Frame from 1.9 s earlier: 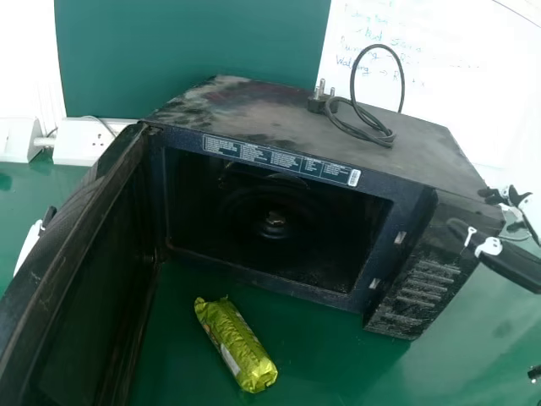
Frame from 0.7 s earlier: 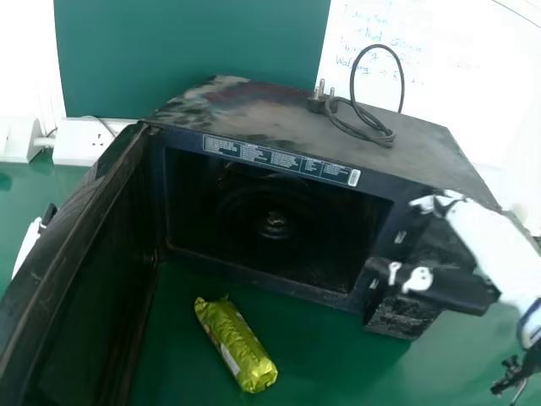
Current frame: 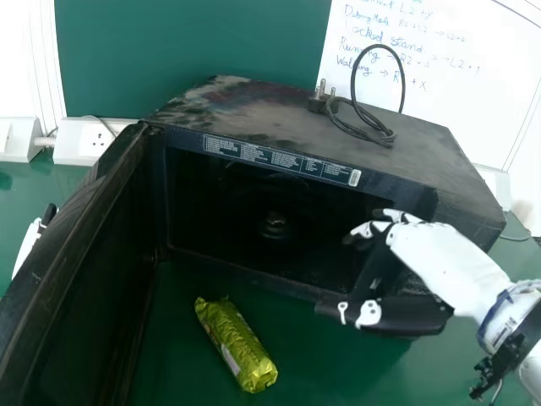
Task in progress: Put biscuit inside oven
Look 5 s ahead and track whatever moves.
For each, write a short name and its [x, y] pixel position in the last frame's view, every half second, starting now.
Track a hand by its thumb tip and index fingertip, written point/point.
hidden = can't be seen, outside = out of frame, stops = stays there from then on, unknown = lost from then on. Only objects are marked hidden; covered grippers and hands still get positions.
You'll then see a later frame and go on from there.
left robot hand: [59, 272]/[52, 206] [59, 272]/[52, 206] [63, 271]/[57, 205] [65, 272]/[60, 206] [67, 272]/[63, 206] [68, 271]/[64, 205] [70, 270]/[66, 203] stops
right robot hand: [316, 307]/[344, 241] [300, 323]/[325, 263] [278, 331]/[302, 273] [258, 330]/[283, 282] [234, 338]/[263, 301] [230, 343]/[260, 307] [219, 359]/[250, 312] [210, 366]/[247, 321] [212, 370]/[247, 326] [216, 368]/[250, 325] [217, 363]/[253, 321]

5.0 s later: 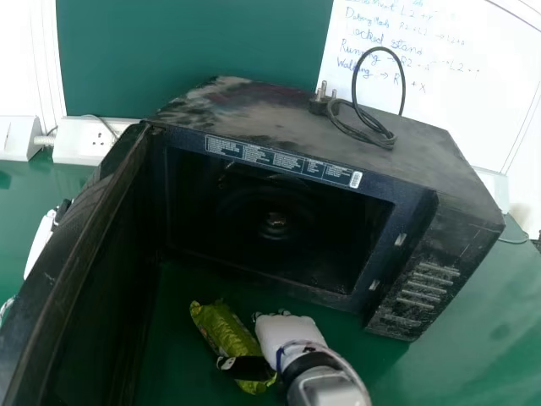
yellow-green biscuit packet: [233, 347] [231, 348] [231, 348] [236, 340] [239, 334] [256, 315] [273, 288] [276, 250] [260, 230] [258, 214] [257, 199]
right robot hand: [217, 363]/[253, 321] [211, 365]/[249, 324] [211, 365]/[248, 323] [221, 355]/[249, 322] [226, 348]/[251, 320] [241, 331]/[269, 303] [256, 301]/[287, 275] [259, 266]/[289, 237] [245, 246]/[272, 218] [245, 230]/[270, 204] [245, 215]/[269, 190]

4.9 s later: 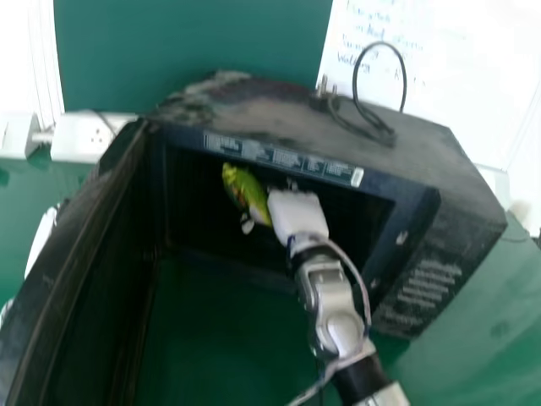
yellow-green biscuit packet: [256, 200] [260, 191] [265, 196] [254, 215] [252, 219] [252, 219] [252, 219] [252, 219] [252, 219] [252, 219] hidden
black microwave oven door: [89, 304] [89, 304] [89, 304] [89, 304] [89, 304] [89, 304] [89, 304] [89, 304] [117, 301] [233, 284] [255, 260]
left robot hand: [72, 269]/[68, 200] [73, 273]/[69, 205] [73, 273]/[69, 205] [73, 275]/[70, 206] [74, 275]/[70, 206] [74, 274]/[70, 205] [74, 274]/[70, 205] [74, 273]/[72, 203] [82, 262]/[89, 196] [111, 246]/[138, 189] [132, 267]/[152, 206]
right robot hand: [244, 217]/[269, 192] [249, 207]/[271, 183] [253, 211]/[276, 187] [245, 225]/[275, 190] [237, 238]/[272, 200] [234, 249]/[273, 207] [261, 277]/[288, 230] [305, 300]/[319, 253] [392, 274]/[404, 255] [472, 238]/[492, 238] [485, 233]/[501, 245]

